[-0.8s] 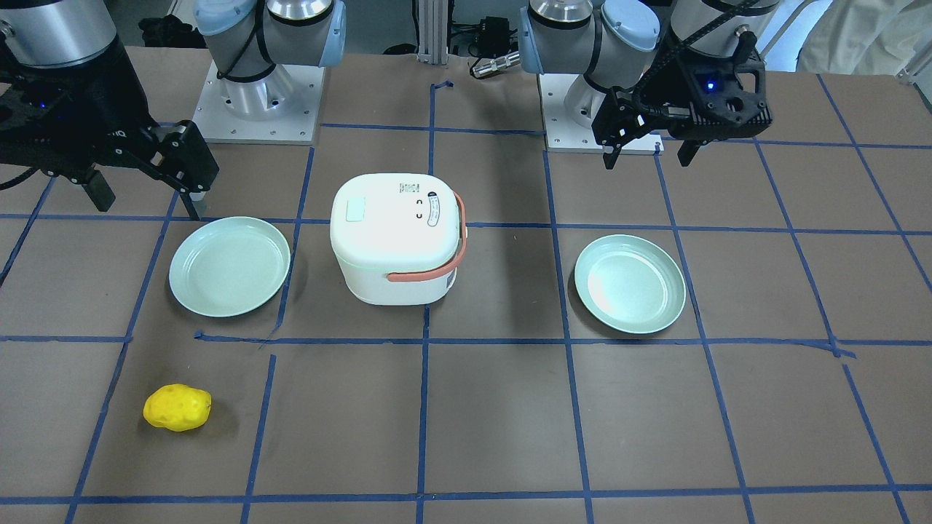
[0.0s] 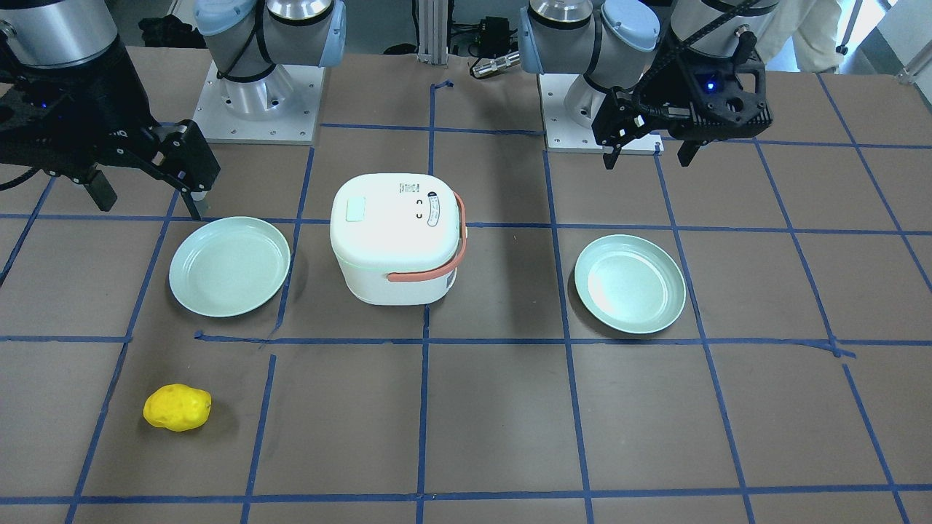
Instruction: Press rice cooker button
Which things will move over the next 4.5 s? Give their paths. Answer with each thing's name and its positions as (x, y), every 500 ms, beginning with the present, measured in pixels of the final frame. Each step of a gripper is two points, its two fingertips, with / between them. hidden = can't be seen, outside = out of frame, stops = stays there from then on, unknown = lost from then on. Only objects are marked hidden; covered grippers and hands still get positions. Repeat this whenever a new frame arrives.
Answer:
white rice cooker lid: (395, 217) (395, 217) (395, 217) (395, 217) (395, 217) (395, 217) (402, 211) (419, 196) (437, 182) (447, 173)
left gripper: (108, 208)/(197, 217) (123, 210)/(200, 217) (139, 212)/(204, 217) (180, 213)/(230, 217) (246, 215)/(279, 217) (313, 216)/(328, 217) (315, 215)/(334, 215) (239, 210)/(285, 211) (162, 205)/(237, 208) (115, 202)/(207, 205)

